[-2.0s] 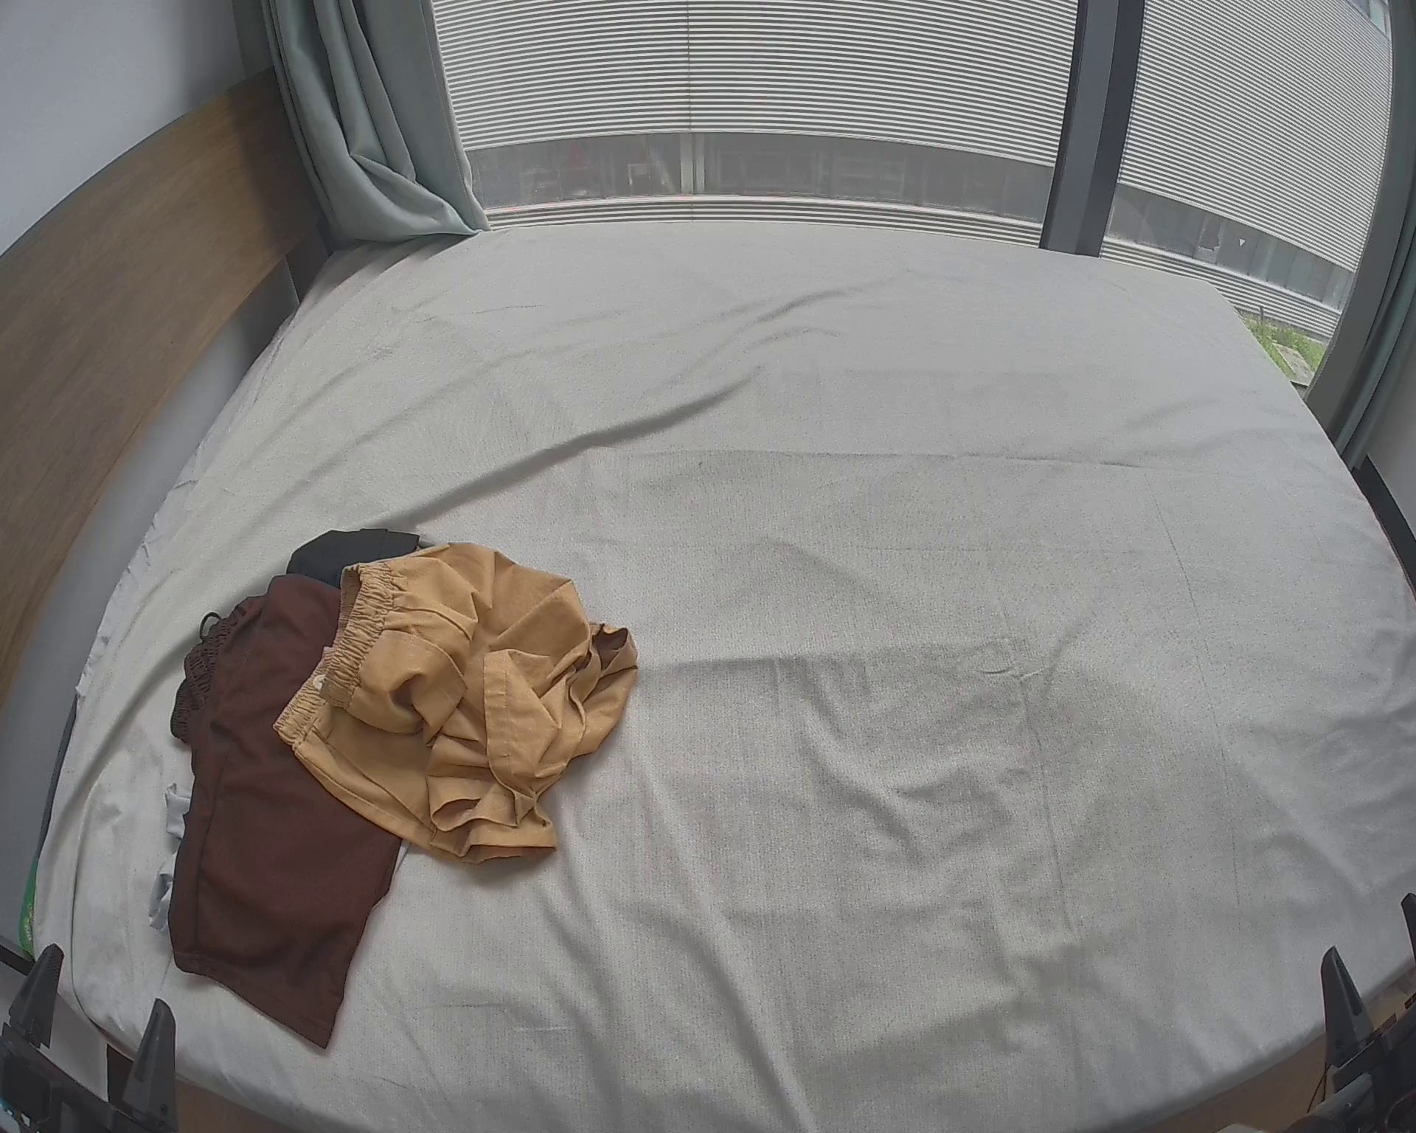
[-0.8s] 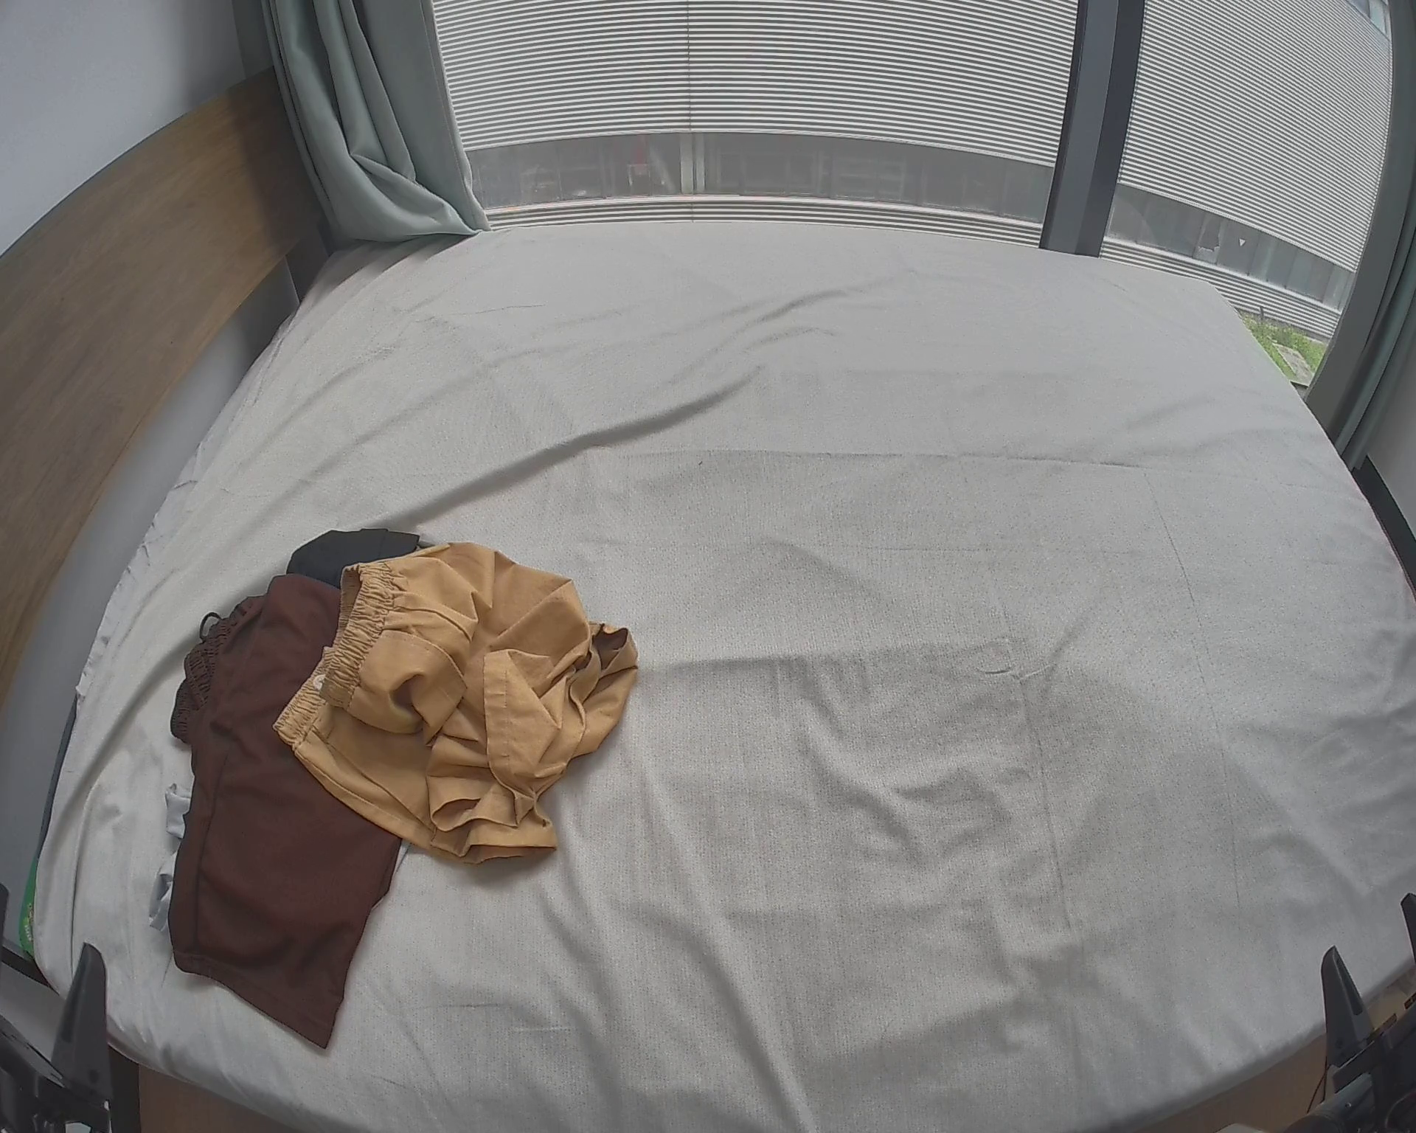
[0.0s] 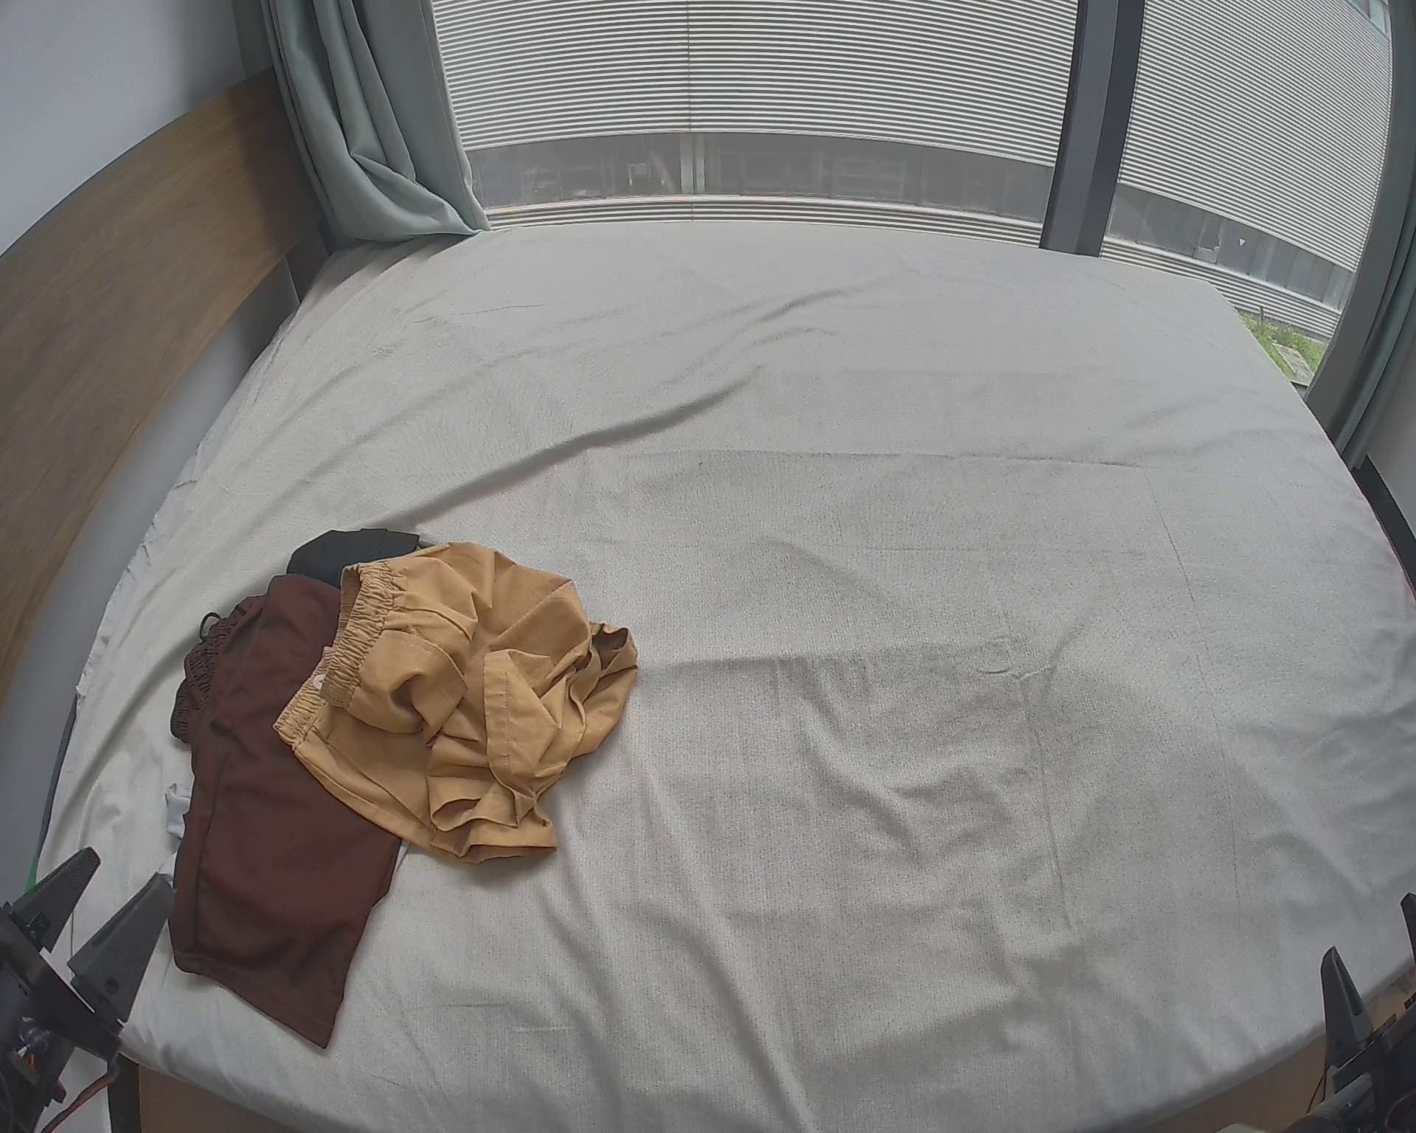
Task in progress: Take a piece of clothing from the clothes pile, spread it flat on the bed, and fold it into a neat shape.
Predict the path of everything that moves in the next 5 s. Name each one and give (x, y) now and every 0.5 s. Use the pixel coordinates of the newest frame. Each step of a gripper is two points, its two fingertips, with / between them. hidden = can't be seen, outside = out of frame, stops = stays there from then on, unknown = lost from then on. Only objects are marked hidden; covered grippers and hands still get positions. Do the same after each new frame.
robot's left gripper: (97, 856)/(165, 885) (146, 802)/(222, 814) (202, 768)/(283, 771) (226, 743)/(293, 738) (241, 689)/(299, 674) (263, 661)/(318, 640) (288, 632)/(342, 609) (321, 608)/(373, 586) (346, 602)/(397, 583) (373, 622)/(423, 606) (395, 635)/(446, 620)

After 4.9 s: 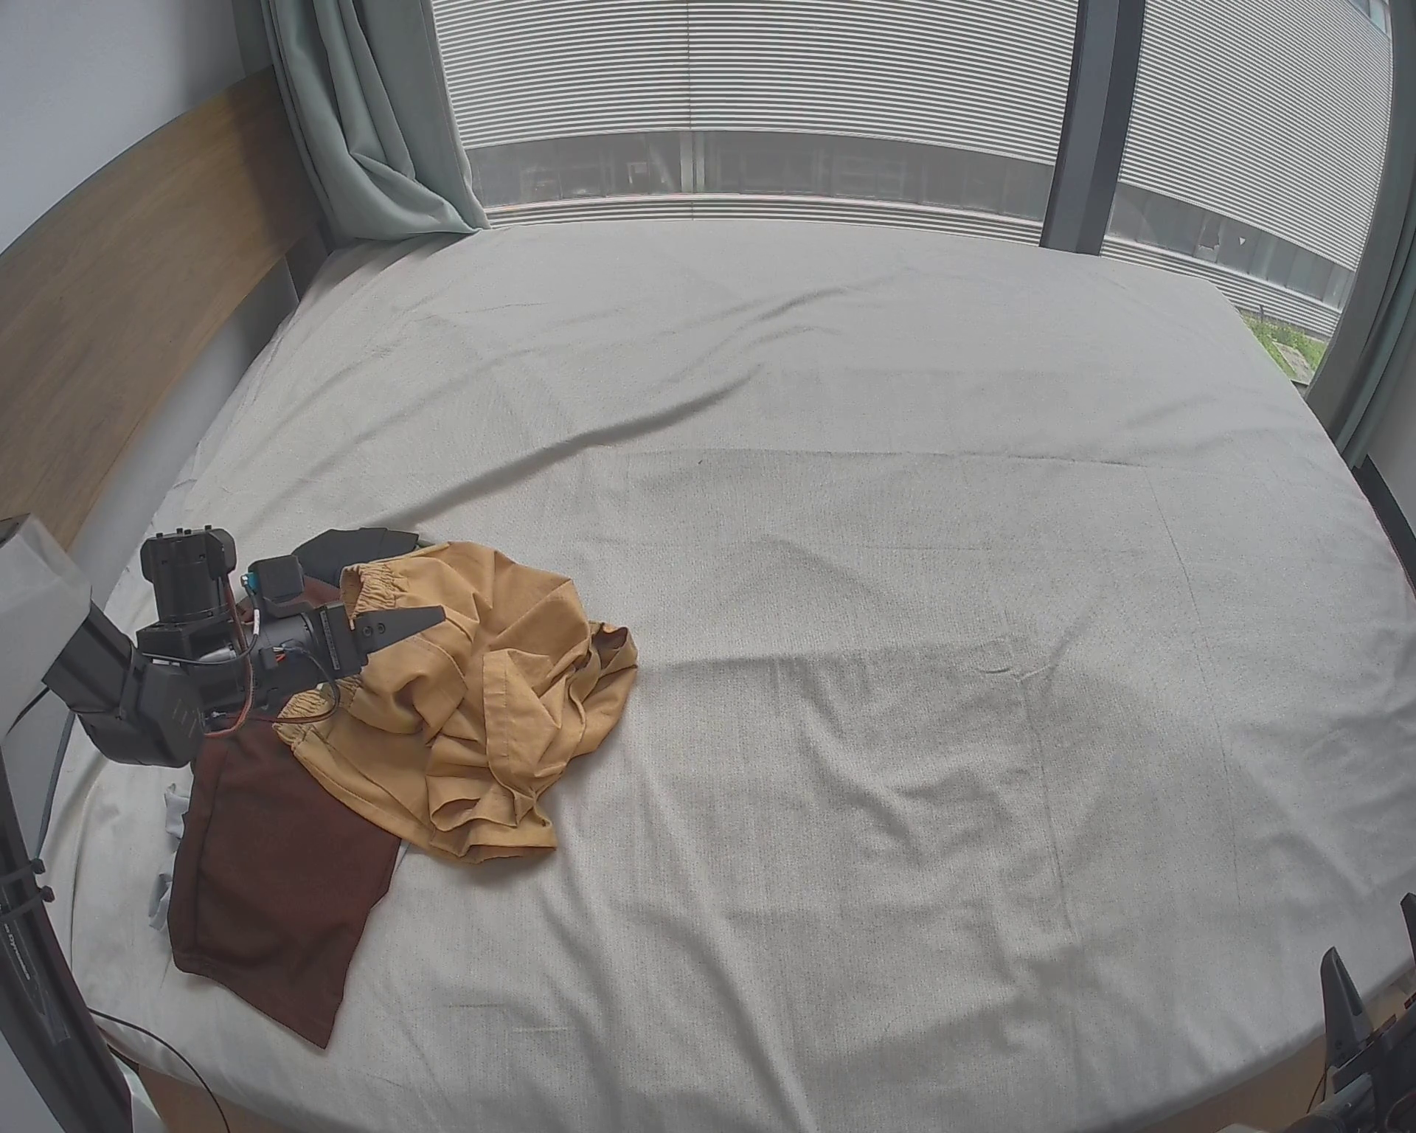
tan drawstring shorts: (458, 695) (460, 696) (462, 696) (465, 697) (468, 697) (472, 697) (478, 695) (489, 690) (530, 683) (635, 694) (734, 720)
robot's left gripper: (392, 634)/(443, 618) (411, 632)/(427, 627) (408, 645)/(411, 644) (390, 655)/(392, 654) (371, 649)/(373, 648) (371, 642)/(373, 640) (417, 616)/(420, 613) (454, 508)/(456, 503) (530, 477)/(532, 470) (692, 469)/(696, 462) (869, 534)/(873, 529)

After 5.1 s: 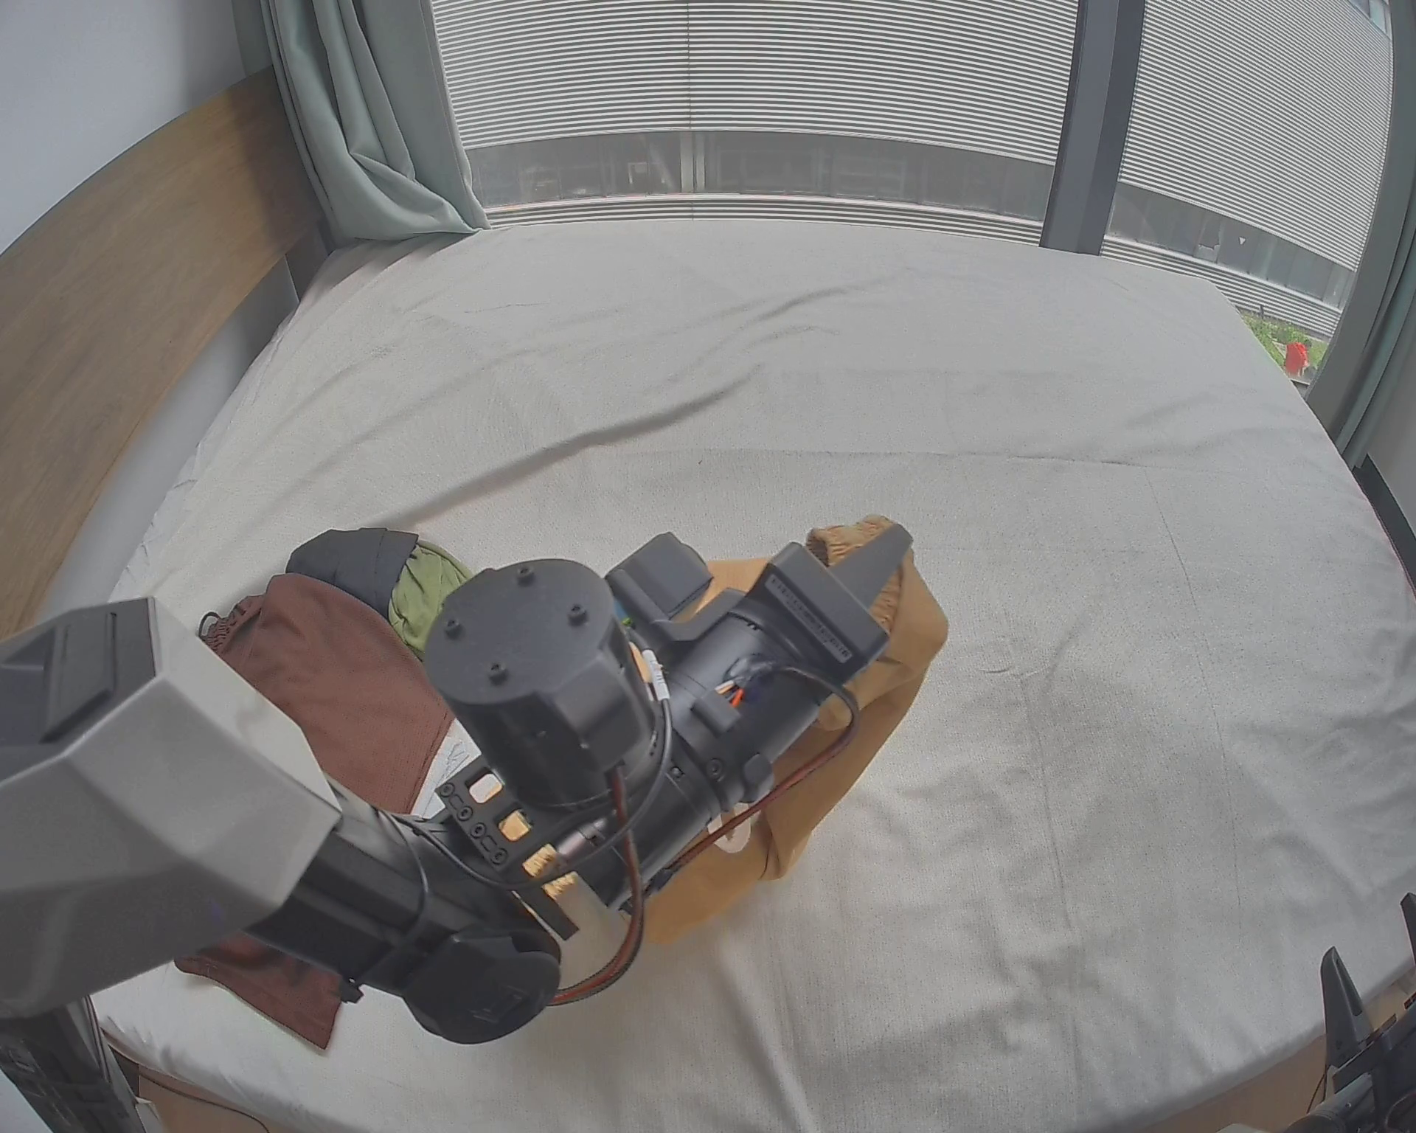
tan drawstring shorts: (752, 726) (867, 733) (951, 685) (795, 728) (765, 751) (749, 758) (736, 763) (724, 769) stops
robot's left gripper: (897, 545)/(903, 539) (1029, 501)/(1035, 494) (1017, 260)/(1019, 248) (732, 481)/(735, 474) (619, 578)/(622, 574) (543, 619)/(546, 615) (490, 649)/(494, 646) (445, 674)/(449, 672) stops
robot's right gripper: (1332, 950)/(1406, 897) (1332, 950)/(1406, 897) (1332, 950)/(1406, 897) (1332, 950)/(1406, 897) (1332, 950)/(1406, 897) (1332, 950)/(1406, 897) (1331, 950)/(1406, 897) (1331, 950)/(1406, 897) (1331, 950)/(1406, 897) (1331, 951)/(1407, 895) outside

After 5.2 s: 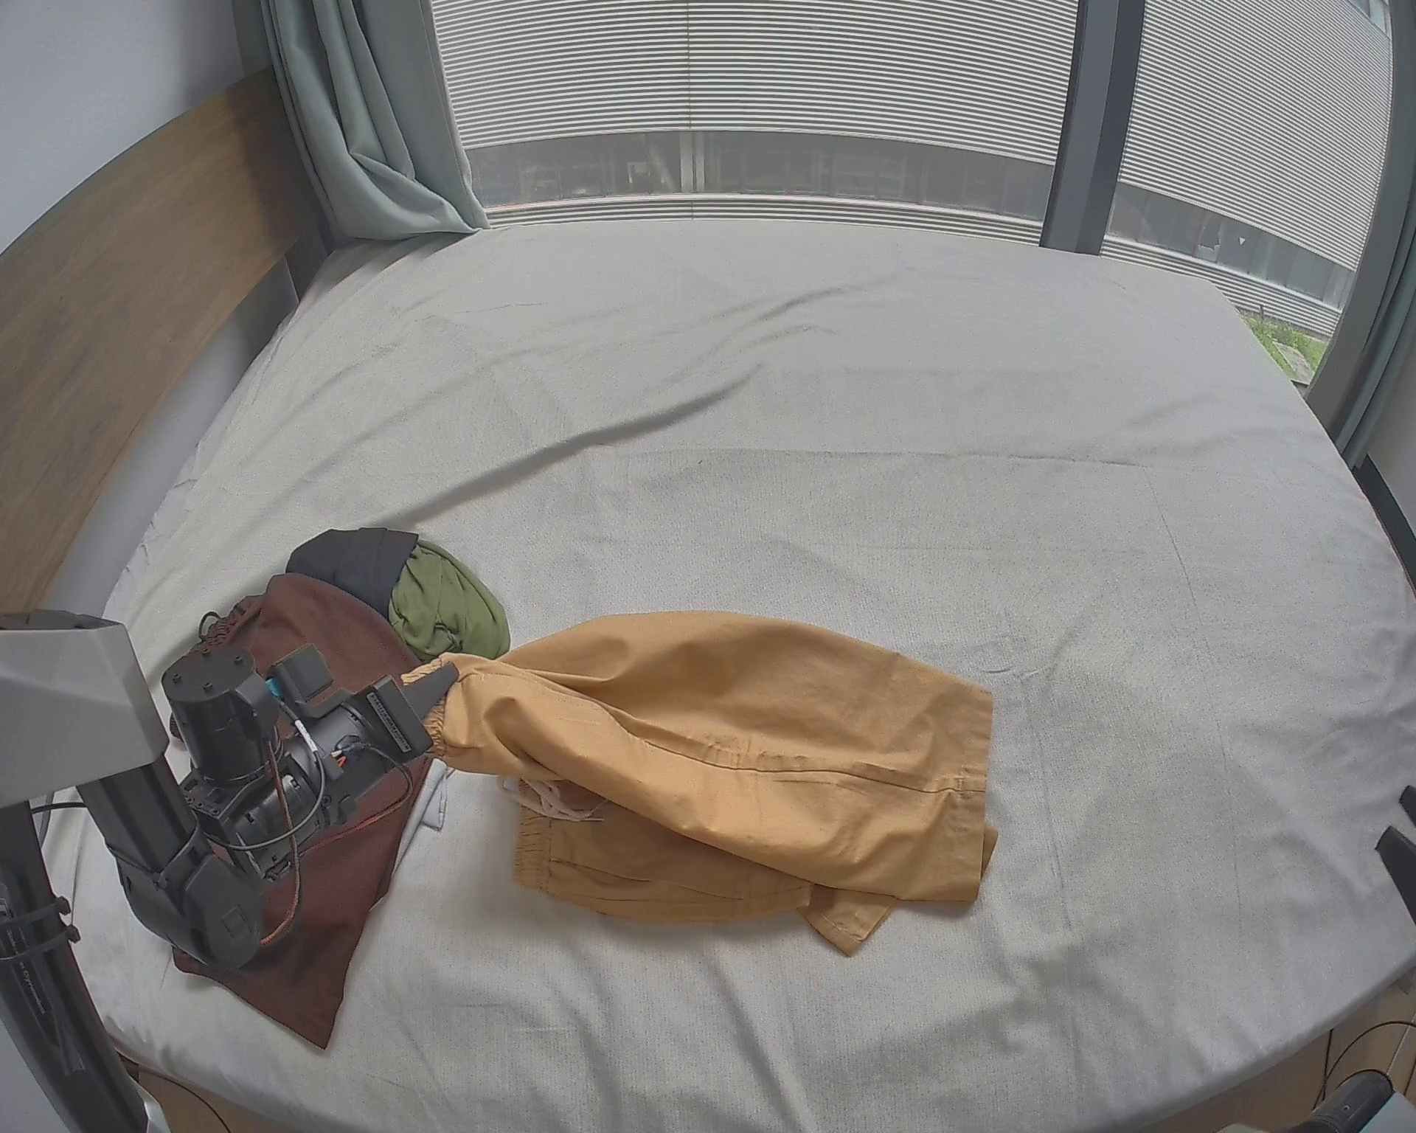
robot's left gripper: (450, 676)/(454, 674) (451, 677)/(455, 675) (451, 681)/(455, 679) (452, 686)/(456, 684) (455, 687)/(459, 685) (459, 691)/(463, 690) (464, 698)/(468, 697) stops
robot's right gripper: (1388, 830)/(1408, 789) (1297, 777)/(1320, 751) (1227, 719)/(1248, 705) (1154, 717)/(1185, 717) (1114, 705)/(1149, 717) (1057, 724)/(1097, 736) (1017, 737)/(1060, 751) (987, 762)/(1033, 774) (971, 750)/(1013, 770) (936, 772)/(984, 789) (942, 787)/(950, 790)

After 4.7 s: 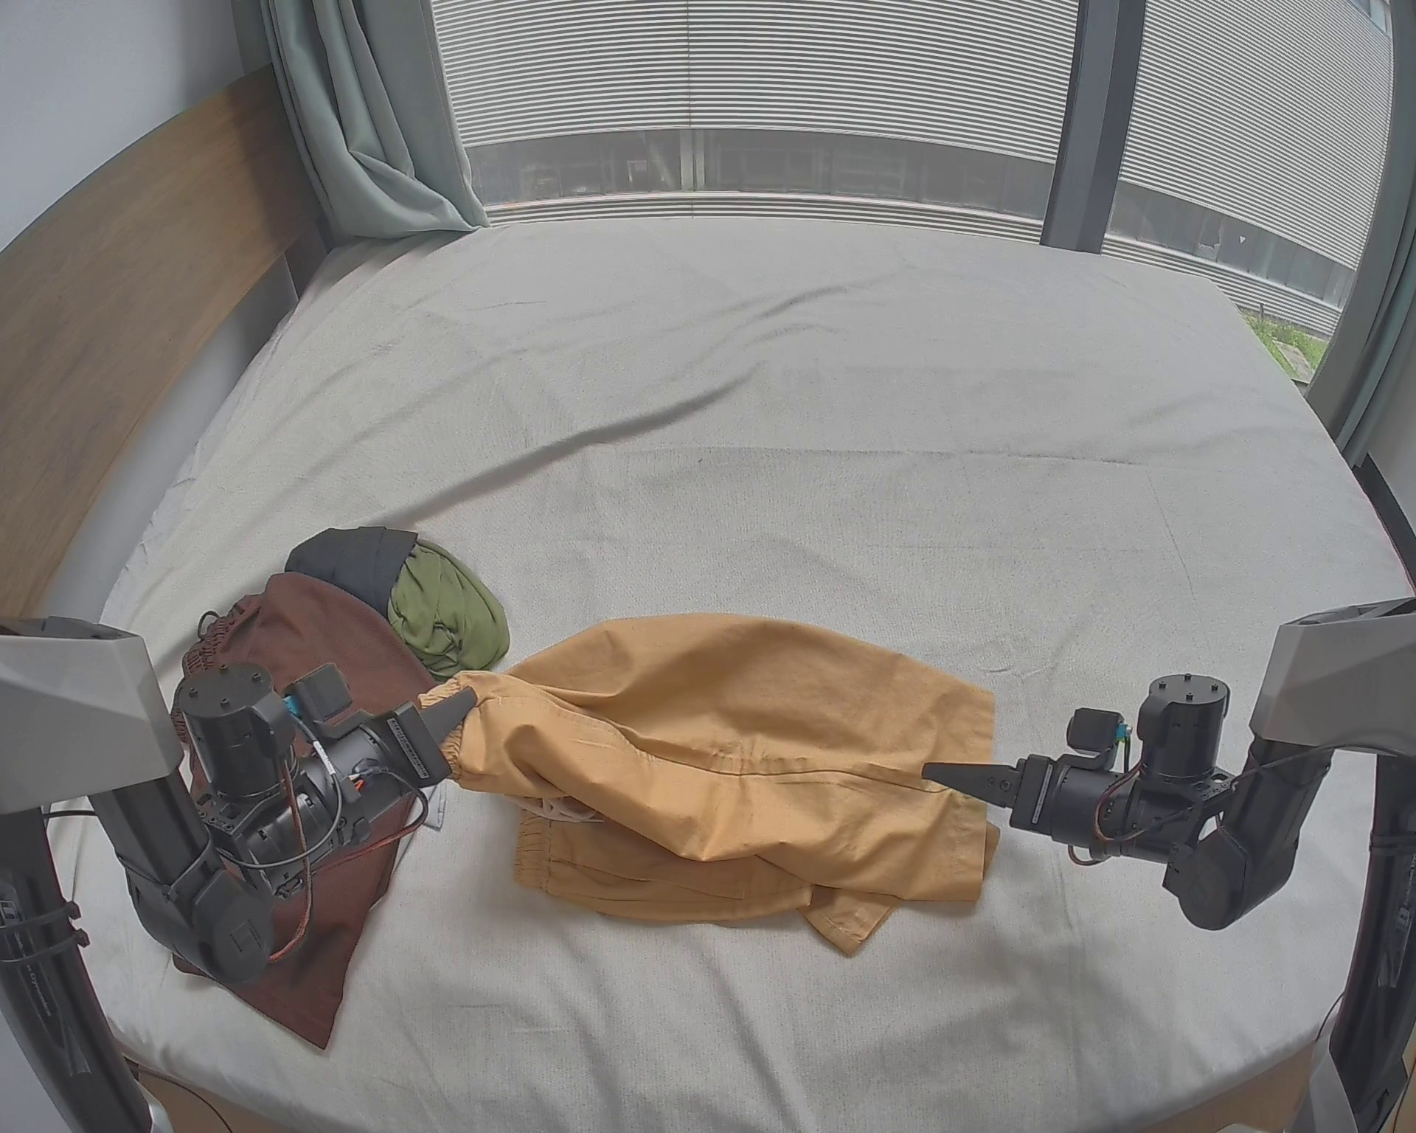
robot's right gripper: (927, 766)/(973, 782) (953, 774)/(955, 775) (963, 824)/(965, 824) (941, 813)/(959, 816) (902, 799)/(941, 803) (882, 802)/(925, 806) (880, 807)/(924, 811) (899, 802)/(906, 802) (918, 776)/(921, 776) (894, 780)/(938, 783) (916, 783)/(923, 783)

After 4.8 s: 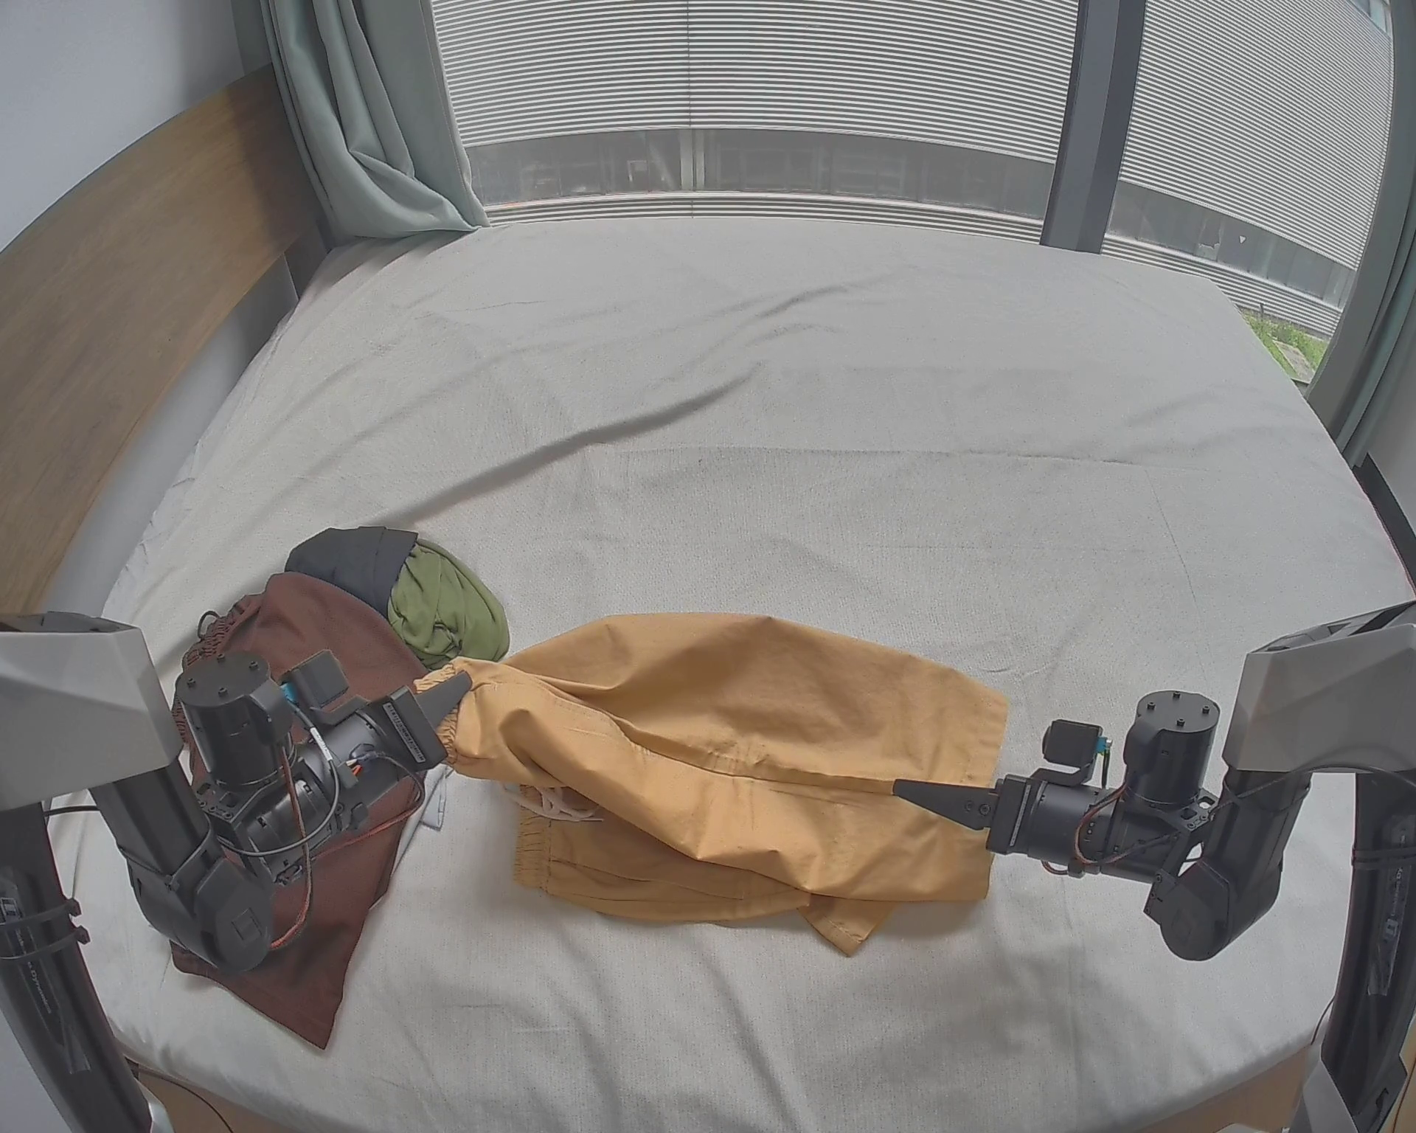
tan drawstring shorts: (730, 770) (731, 764) (732, 757) (731, 753) (730, 749) (729, 743) (725, 734) (719, 720) (712, 706) (708, 694) (704, 682)
robot's left gripper: (464, 685)/(468, 683) (463, 683)/(468, 681) (452, 653)/(456, 651) (425, 632)/(429, 630) (419, 631)/(423, 629) (425, 624)/(429, 622) (416, 583)/(420, 581) (408, 564)/(412, 562) (399, 542)/(403, 540) (384, 520)/(388, 518) (384, 518)/(387, 516)
robot's right gripper: (898, 782)/(936, 785) (923, 777)/(925, 777) (947, 731)/(949, 731) (987, 691)/(989, 691) (1007, 666)/(1008, 666) (1011, 654)/(1012, 654) (1023, 616)/(1024, 617) (1028, 595)/(1029, 596) (1044, 554)/(1045, 555) (1060, 521)/(1061, 522) (1069, 506)/(1070, 507)

